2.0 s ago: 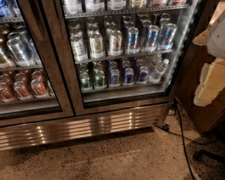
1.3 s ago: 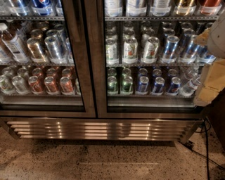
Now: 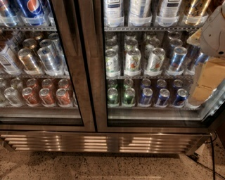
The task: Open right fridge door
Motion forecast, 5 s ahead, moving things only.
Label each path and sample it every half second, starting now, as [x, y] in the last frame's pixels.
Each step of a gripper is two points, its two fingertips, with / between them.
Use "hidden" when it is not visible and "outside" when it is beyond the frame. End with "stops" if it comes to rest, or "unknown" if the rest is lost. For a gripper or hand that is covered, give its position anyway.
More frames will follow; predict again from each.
robot gripper: [187, 41]/[191, 103] [162, 49]/[170, 113] [156, 54]/[167, 116] [160, 57]/[173, 115] [164, 59]/[179, 114] [151, 61]/[168, 117] [139, 63]/[157, 119] [131, 65]/[151, 121] [134, 65]/[154, 120] [137, 65]/[157, 119] [137, 65]/[157, 119]

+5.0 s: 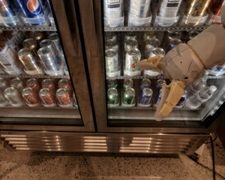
robot gripper: [137, 65]/[157, 119] [136, 60]/[157, 119] [135, 58]/[157, 119] [130, 58]/[156, 118] [125, 59]/[154, 117] [127, 58]/[151, 119] [130, 57]/[148, 121] [121, 57]/[140, 120] [114, 55]/[133, 119] [107, 54]/[127, 119] [106, 45]/[127, 115]

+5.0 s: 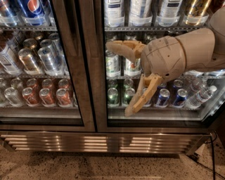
steel-framed glass fridge door: [155, 65] [155, 65] [155, 65] [155, 65] [155, 65] [155, 65] [155, 65] [155, 65] [172, 72] stops
robot gripper: [106, 45]/[127, 115] [107, 44]/[126, 115] [110, 43]/[124, 117] [110, 40]/[121, 107] [110, 37]/[118, 97] [110, 34]/[116, 90] [111, 32]/[114, 88] [110, 29]/[111, 84] [116, 28]/[112, 80] [116, 28]/[109, 76] [116, 28]/[102, 63]

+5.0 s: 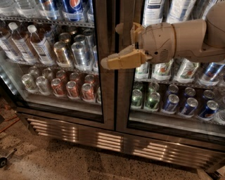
steel-framed glass fridge door: [172, 72] [172, 72] [171, 71] [171, 69] [170, 67] [144, 62] [122, 59] [122, 59] [125, 61] [129, 63] [131, 64]
robot gripper: [116, 28]/[102, 63] [116, 28]/[104, 52] [115, 29]/[104, 49] [113, 30]/[103, 49] [112, 30]/[102, 49] [101, 46]/[101, 50] [100, 48]/[99, 51] [92, 60]/[92, 64] [90, 84]/[89, 87] [92, 102]/[91, 105] [95, 114]/[95, 116]

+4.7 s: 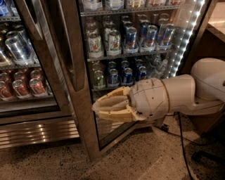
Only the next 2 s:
steel-framed glass fridge door: [130, 63] [131, 64] [139, 63] [155, 63] [181, 63]
robot gripper: [93, 105]/[93, 108] [96, 118]/[96, 120] [98, 121]/[97, 124] stops

